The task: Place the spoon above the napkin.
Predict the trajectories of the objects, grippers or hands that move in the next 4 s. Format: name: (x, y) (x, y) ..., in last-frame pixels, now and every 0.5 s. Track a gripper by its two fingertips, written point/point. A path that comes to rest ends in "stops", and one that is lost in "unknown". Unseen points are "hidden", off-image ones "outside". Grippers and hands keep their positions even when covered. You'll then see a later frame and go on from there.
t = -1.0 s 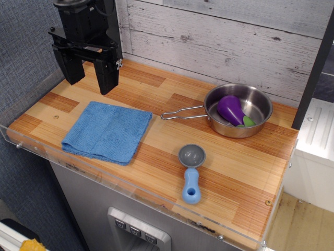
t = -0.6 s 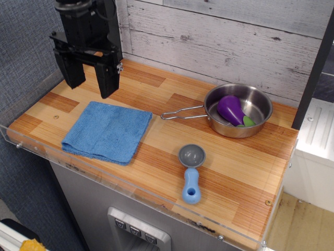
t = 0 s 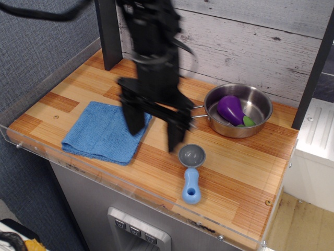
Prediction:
blue and gray spoon: (192, 173) (192, 173) (192, 173) (191, 172) (184, 160) (146, 94) (119, 76) (121, 81) (123, 82)
black robot gripper: (135, 133)/(173, 151) (166, 163)/(204, 186) (164, 177)/(200, 202) (173, 185)/(200, 201) (171, 175)/(189, 184) (136, 107)/(152, 113) (106, 85)/(119, 90) (107, 89)/(121, 94) (108, 80)/(130, 90)

